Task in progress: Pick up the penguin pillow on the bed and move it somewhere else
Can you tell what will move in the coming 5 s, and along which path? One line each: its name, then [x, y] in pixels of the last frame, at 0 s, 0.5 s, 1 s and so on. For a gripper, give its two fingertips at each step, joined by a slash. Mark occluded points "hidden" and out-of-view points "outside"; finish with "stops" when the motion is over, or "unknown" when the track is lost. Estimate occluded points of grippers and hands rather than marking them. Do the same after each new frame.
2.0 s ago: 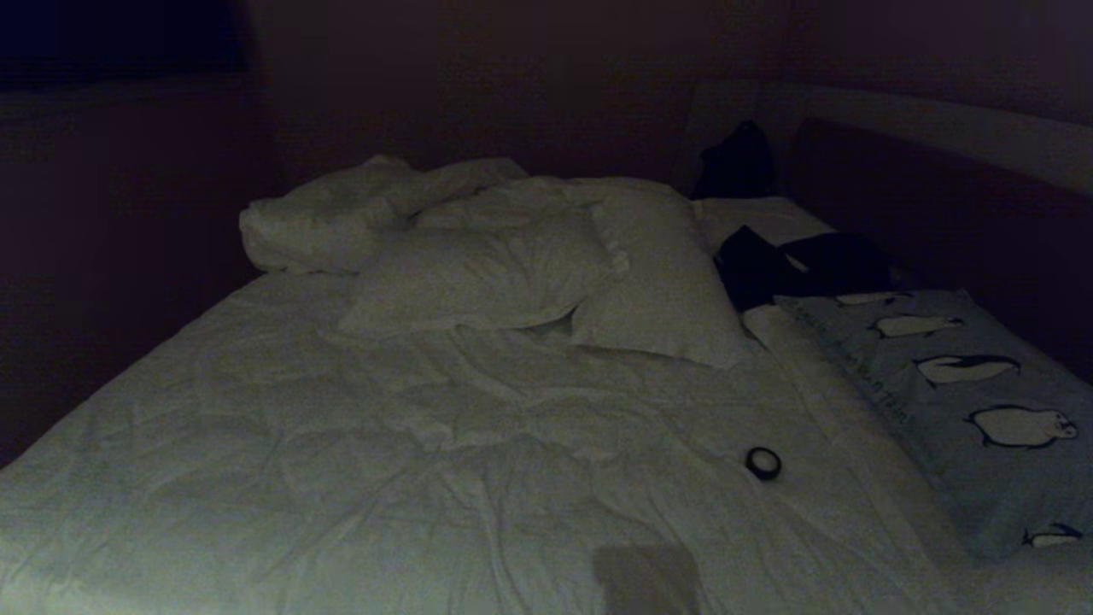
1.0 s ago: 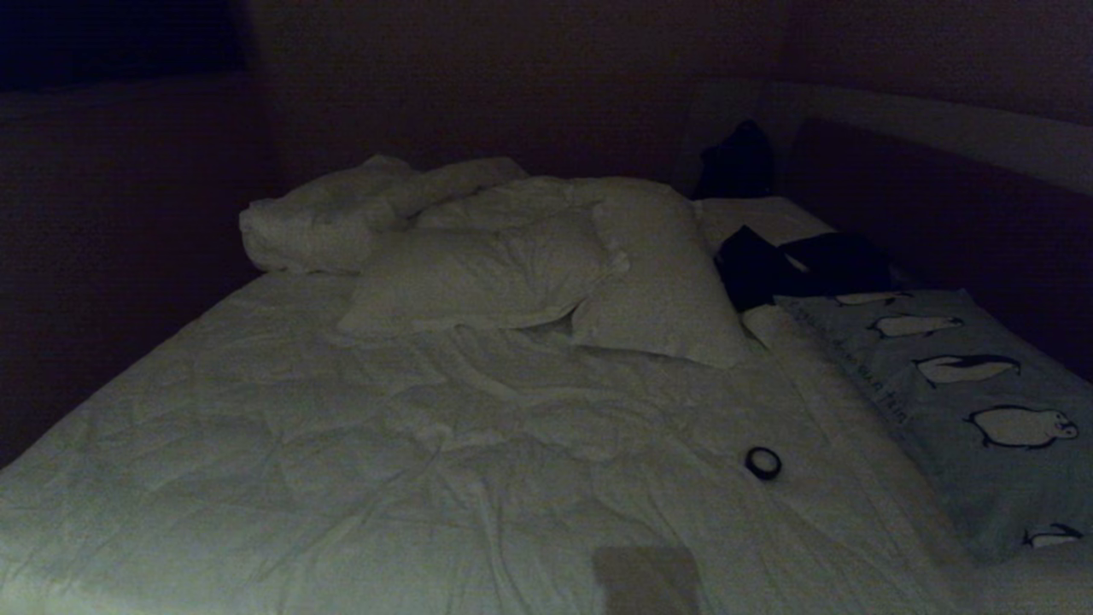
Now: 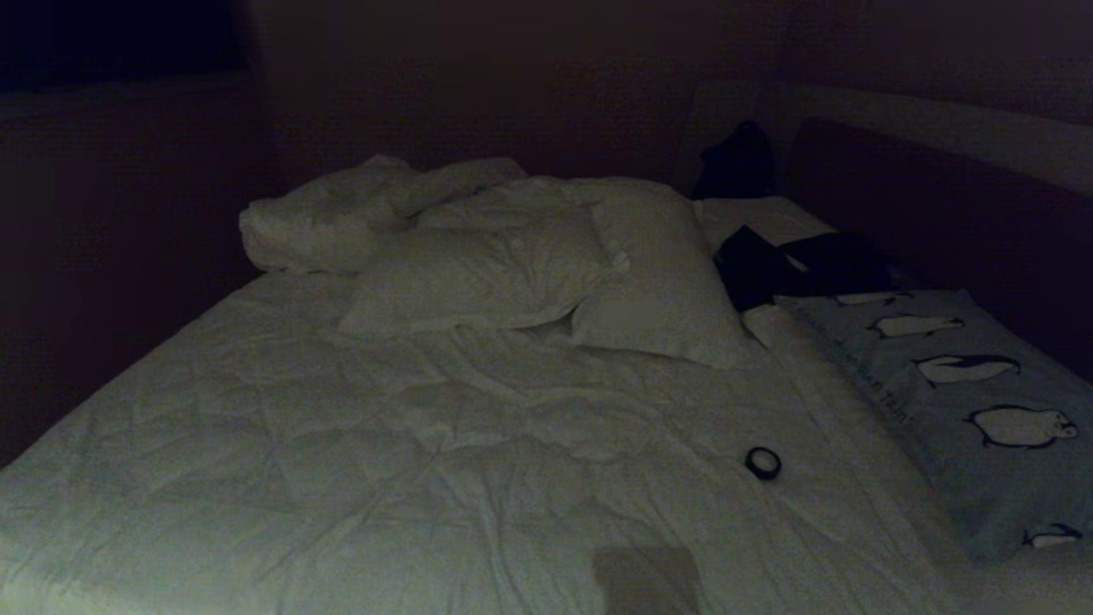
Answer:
robot's right gripper: outside outside outside outside [1059, 409]/[1059, 409] [1007, 314]/[1007, 314] [1016, 291]/[1017, 291] [1012, 317]/[1012, 317] [1005, 328]/[1036, 331] [1018, 345]/[1090, 350] [1005, 369]/[1086, 378]

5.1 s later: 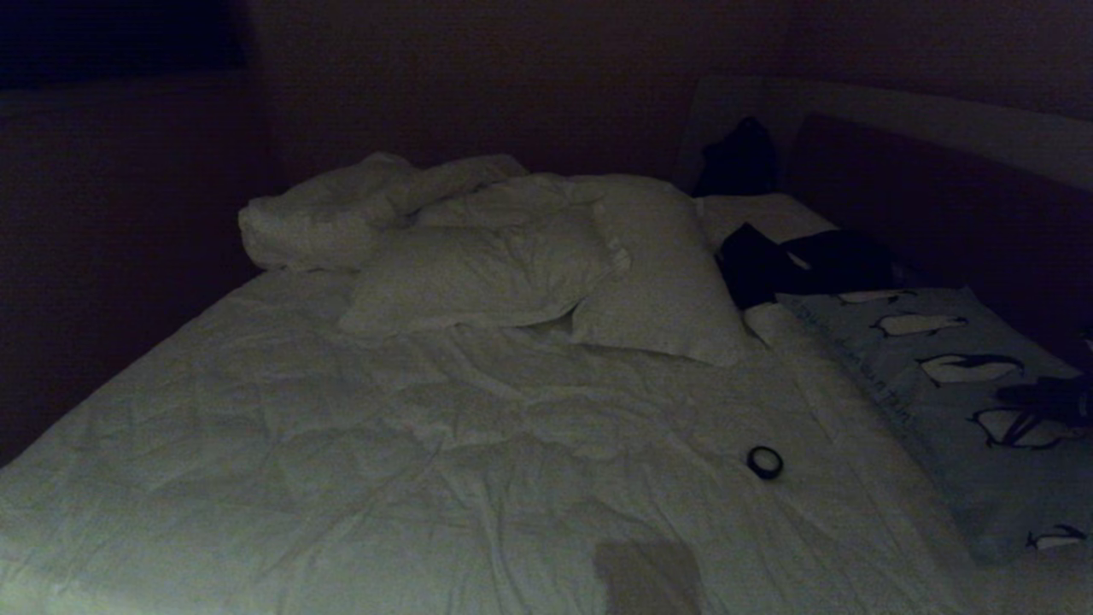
blue penguin pillow: [977, 403] [974, 407] [972, 410] [972, 410] [974, 409] [978, 405] [982, 393] [985, 374] [972, 361] [955, 340] [952, 322]
robot's right gripper: [998, 377]/[1078, 386] [979, 405]/[1057, 414] [972, 421]/[1049, 426] [971, 423]/[1047, 429] [989, 421]/[1032, 424] [1020, 408]/[1020, 408] [1031, 376]/[1032, 377] [1038, 325]/[1039, 325] [1013, 297]/[1013, 297] [1031, 251]/[1031, 251] [1043, 227]/[1043, 227]

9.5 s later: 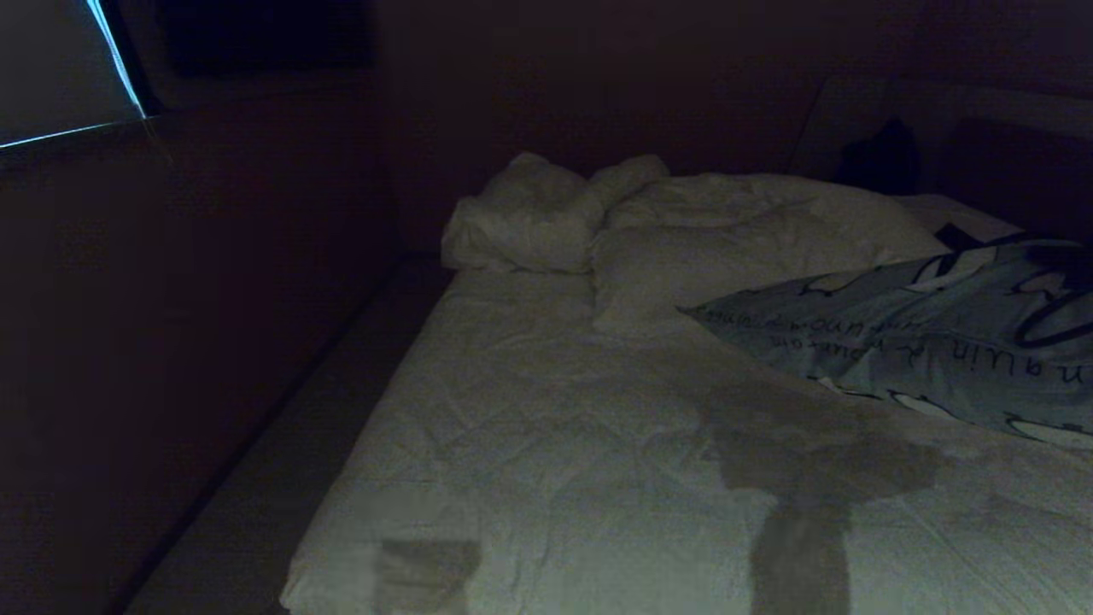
blue penguin pillow: [948, 331] [944, 333] [943, 335] [943, 337] [942, 339] [935, 342] [868, 351] [793, 351] [696, 344] [628, 346] [600, 368]
robot's right gripper: [1034, 235]/[1035, 236] [1034, 236]/[1035, 236] [1034, 235]/[1035, 236] [1033, 236]/[1034, 236] [1030, 239]/[1031, 239] [1020, 238]/[1021, 238] [923, 249]/[924, 249] [814, 256]/[814, 256] [704, 255]/[704, 255] [649, 263]/[650, 263] [623, 295]/[623, 295]

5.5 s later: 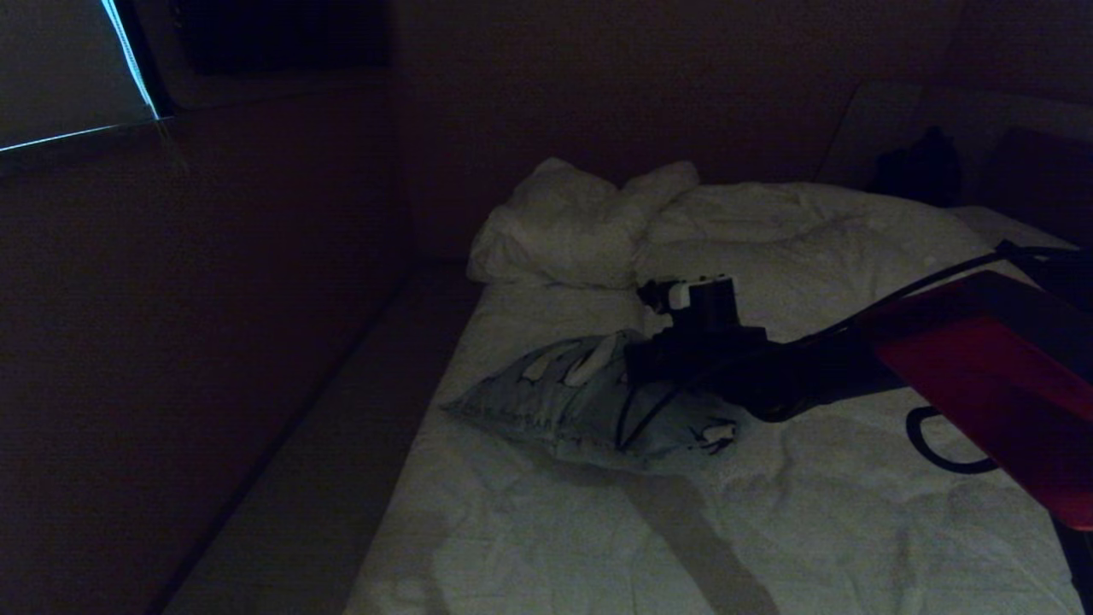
blue penguin pillow: [596, 403] [599, 414] [605, 420] [612, 426] [620, 436] [630, 448] [639, 461] stops
robot's right gripper: [627, 342]/[628, 342] [629, 360]/[630, 359] [636, 368]/[637, 368] [648, 378]/[648, 378] [653, 394]/[653, 393] [645, 397]/[669, 382] [646, 372]/[690, 347] [665, 311]/[723, 294] [735, 263]/[755, 260] [847, 195]/[847, 195] [945, 153]/[945, 153]

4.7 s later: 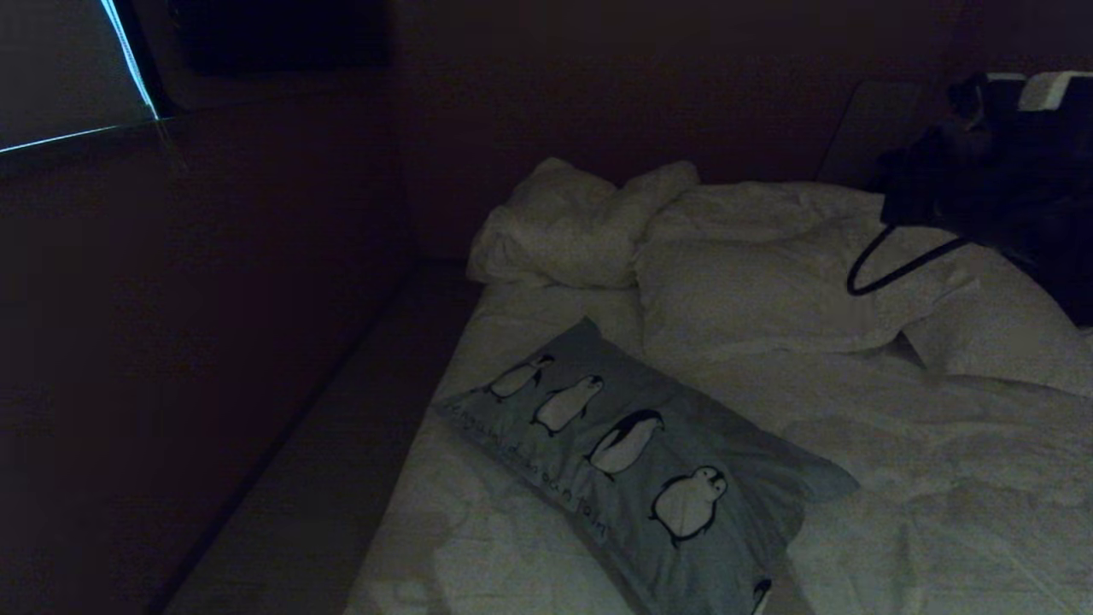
robot's right gripper: [894, 171]/[895, 171] [995, 152]/[995, 152] outside outside outside outside outside outside outside outside outside

